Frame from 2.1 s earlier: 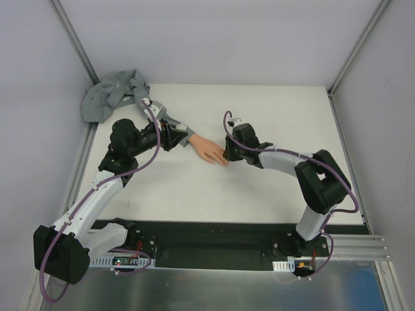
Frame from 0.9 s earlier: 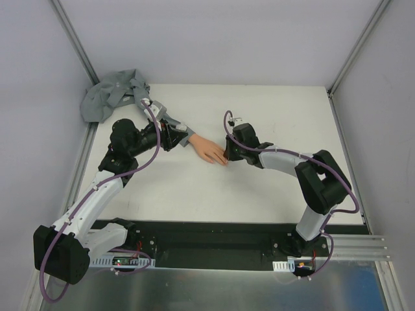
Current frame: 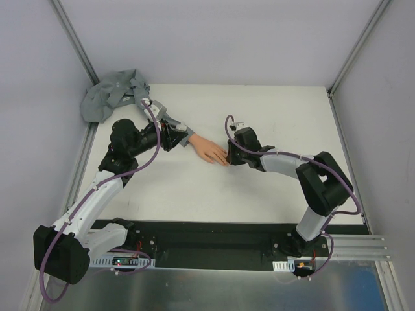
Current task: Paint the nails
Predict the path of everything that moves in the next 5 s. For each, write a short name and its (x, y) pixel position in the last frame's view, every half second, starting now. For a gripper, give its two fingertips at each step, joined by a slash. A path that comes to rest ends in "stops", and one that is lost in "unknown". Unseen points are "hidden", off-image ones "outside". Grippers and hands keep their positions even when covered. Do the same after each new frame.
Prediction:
clear nail polish bottle: (181, 127) (181, 127) (182, 128) (185, 143) (189, 170) (190, 178) stops
white polish brush cap: hidden hidden hidden hidden (231, 162) (219, 165) (203, 168) (193, 170) stops
robot's left gripper: (184, 129)/(187, 132) (184, 129)/(187, 132) (185, 129)/(188, 132) (195, 140)/(197, 143) (197, 178)/(197, 183) (197, 181)/(197, 187) (197, 180)/(197, 185) stops
robot's right gripper: (228, 159)/(230, 159) (228, 158)/(230, 157) (227, 154)/(229, 154) (243, 149)/(245, 149) (235, 158)/(237, 157) (208, 152)/(210, 151) (193, 164)/(195, 162) stops

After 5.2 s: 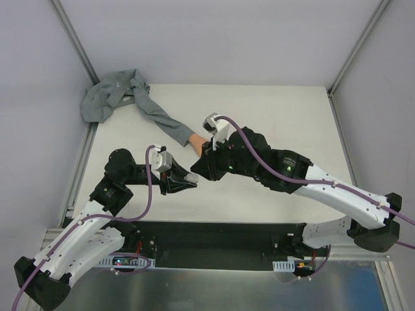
white polish brush cap: (193, 172) (193, 174) hidden hidden hidden (195, 175) (197, 179) (195, 181) (193, 181) hidden (186, 170)
robot's left gripper: (197, 178)/(197, 184) (197, 179)/(197, 184) (196, 180)/(196, 185) (197, 177)/(197, 181) (197, 174)/(198, 179) (198, 181)/(198, 187) (199, 186)/(198, 191) (199, 187)/(198, 192) (195, 181)/(195, 186) (190, 172)/(192, 177) (194, 179)/(194, 184)
robot's right gripper: (192, 167)/(195, 165) (192, 171)/(194, 169) (190, 176)/(192, 174) (190, 170)/(193, 169) (182, 170)/(193, 164) (203, 165)/(216, 150) (195, 184)/(198, 172) (194, 181)/(194, 178) (189, 176)/(191, 174) (180, 170)/(191, 167) (192, 179)/(198, 162)

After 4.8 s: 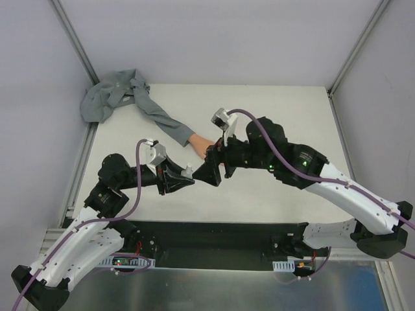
clear nail polish bottle: (187, 174) (180, 185) (179, 181) (178, 177) hidden hidden (177, 186) (178, 181) hidden (178, 187) (179, 188)
white polish brush cap: (189, 167) (181, 176) hidden hidden hidden hidden hidden hidden hidden (179, 180) (180, 181)
robot's left gripper: (194, 175)/(195, 180) (189, 186)/(189, 191) (189, 186)/(188, 191) (188, 183)/(188, 188) (183, 164)/(185, 168) (186, 178)/(187, 183) (186, 188)/(185, 193) (186, 181)/(186, 186) (188, 166)/(190, 170) (186, 187)/(186, 193) (188, 190)/(187, 195)
robot's right gripper: (193, 175)/(205, 160) (180, 181)/(180, 169) (176, 179)/(175, 173) (175, 179)/(175, 175) (173, 157)/(177, 156) (184, 174)/(194, 159) (172, 182)/(172, 173) (171, 175)/(171, 173) (180, 160)/(185, 157) (191, 179)/(200, 161) (180, 183)/(180, 170)

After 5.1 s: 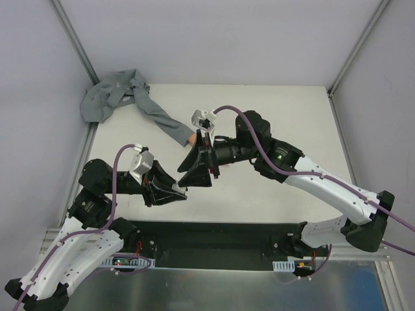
clear nail polish bottle: (180, 189) (180, 186) hidden (178, 184) (177, 175) (175, 167) (176, 187) (178, 189) hidden (180, 181) (180, 189)
white polish brush cap: (180, 181) hidden hidden (177, 179) hidden hidden (174, 179) hidden hidden (178, 173) hidden
robot's left gripper: (188, 190)/(187, 195) (186, 178)/(187, 183) (186, 169)/(188, 174) (187, 186)/(187, 192) (185, 168)/(187, 172) (185, 169)/(187, 173) (185, 191)/(185, 196) (185, 177)/(186, 182) (188, 159)/(190, 163) (188, 186)/(189, 191) (189, 189)/(188, 194)
robot's right gripper: (178, 184)/(178, 171) (170, 173)/(171, 171) (180, 167)/(193, 157) (174, 184)/(175, 173) (172, 162)/(175, 160) (180, 164)/(193, 152) (171, 186)/(172, 173) (167, 172)/(167, 171) (180, 156)/(191, 149) (183, 180)/(188, 162) (171, 183)/(171, 179)

